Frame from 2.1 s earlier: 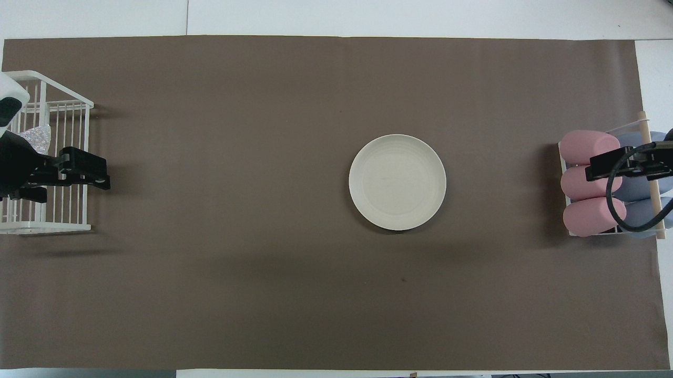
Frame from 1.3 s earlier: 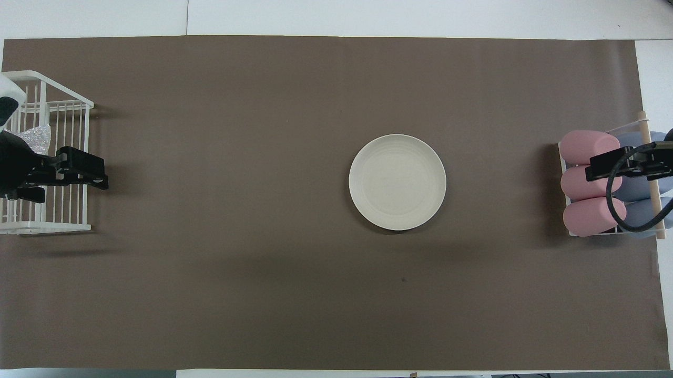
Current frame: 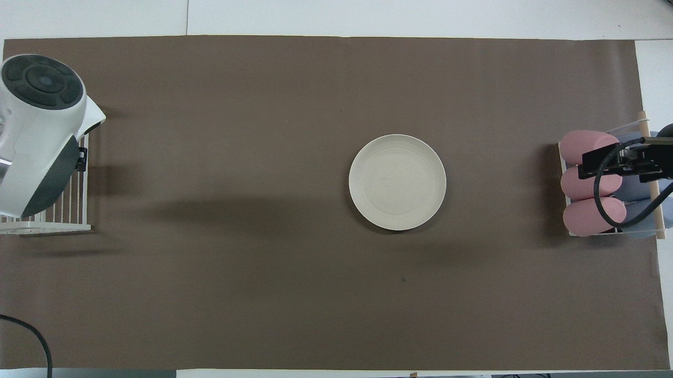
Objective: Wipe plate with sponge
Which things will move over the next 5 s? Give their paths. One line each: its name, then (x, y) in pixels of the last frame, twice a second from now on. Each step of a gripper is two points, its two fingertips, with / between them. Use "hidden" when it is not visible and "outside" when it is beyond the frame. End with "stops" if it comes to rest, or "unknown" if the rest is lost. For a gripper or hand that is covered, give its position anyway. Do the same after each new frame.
silver mesh sponge: hidden hidden hidden hidden (50, 166) (122, 163) (183, 166) (253, 196) (314, 237) (321, 249) (322, 251)
robot's left gripper: (61, 161)/(1, 151) (64, 151)/(11, 141) (44, 148)/(25, 144) (31, 142)/(28, 141) (54, 149)/(51, 149) (130, 150)/(128, 151) (178, 155)/(177, 157) (255, 186)/(254, 188) (300, 235)/(300, 236) (305, 240)/(304, 242) (308, 244)/(307, 245)
robot's right gripper: (640, 175)/(583, 172) (640, 175)/(583, 171) (640, 175)/(583, 171) (640, 175)/(583, 171) (640, 177)/(582, 170) (611, 190)/(558, 161) (546, 226)/(510, 177) (504, 238)/(472, 186) (415, 250)/(406, 190) (345, 286)/(341, 228) (340, 276)/(336, 222)

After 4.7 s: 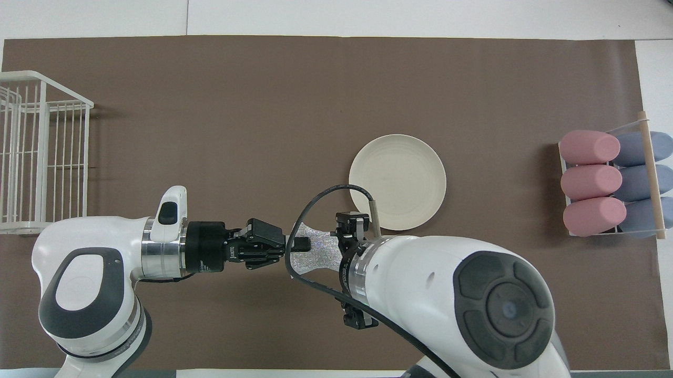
silver mesh sponge: (322, 251) (322, 252) (321, 252) (319, 252) (318, 252) (336, 234) (360, 202) (379, 191) (401, 185) (385, 192) (389, 191)
robot's left gripper: (307, 243)/(307, 244) (308, 245)/(307, 246) (307, 246)/(307, 247) (307, 247)/(307, 249) (307, 248)/(307, 249) (302, 240)/(295, 259) (261, 235)/(240, 252) (248, 235)/(222, 250) stops
robot's right gripper: (342, 292)/(338, 235) (339, 273)/(335, 221) (334, 265)/(331, 232) (333, 260)/(331, 237) (332, 252)/(331, 246) (343, 240)/(342, 234) (381, 189)/(379, 184) (378, 192)/(377, 189) (417, 175)/(415, 171) (386, 189)/(384, 185) (409, 178)/(407, 175)

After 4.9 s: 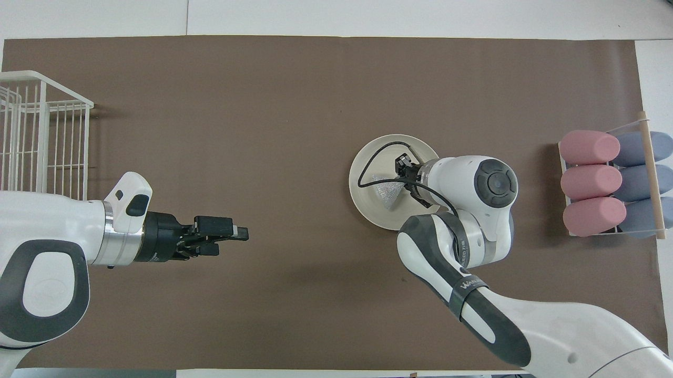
silver mesh sponge: (390, 190) (380, 196) (368, 195) (334, 189) (283, 204) (284, 201) (285, 201) (285, 201) (289, 201) (279, 201) (241, 204)
robot's left gripper: (245, 233)/(218, 248) (245, 233)/(218, 248) (244, 232)/(218, 247) (239, 226)/(213, 243) (246, 201)/(232, 222) (253, 176)/(243, 199) (271, 181)/(262, 203) (281, 191)/(277, 198) (280, 196)/(280, 197) (271, 196)/(271, 198) (233, 191)/(231, 192)
robot's right gripper: (403, 181)/(400, 177) (400, 183)/(398, 179) (385, 190)/(383, 187) (344, 182)/(343, 178) (301, 203)/(300, 198) (305, 200)/(303, 195) (305, 200)/(304, 195) (306, 199)/(304, 194) (313, 210)/(307, 190) (428, 179)/(390, 149) (525, 147)/(477, 135)

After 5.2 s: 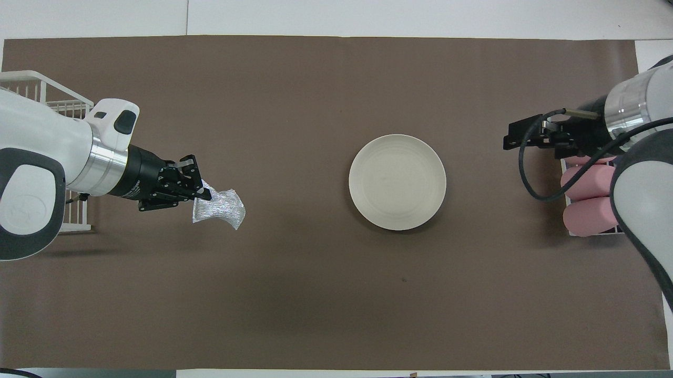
silver mesh sponge: (219, 207) (143, 218) hidden hidden hidden hidden hidden hidden (28, 145) stops
robot's left gripper: (210, 194)/(208, 195) (126, 205)/(123, 205) (34, 172)/(30, 172) (14, 150)/(11, 149) (28, 148)/(25, 148) (40, 149)/(24, 148) (67, 152)/(14, 150) (75, 149)/(16, 156) (72, 153)/(8, 169) (77, 186)/(15, 201) (94, 181)/(35, 194)
robot's right gripper: (552, 151)/(505, 143) (637, 159)/(583, 164) (636, 155)/(582, 157) (639, 147)/(584, 147) stops

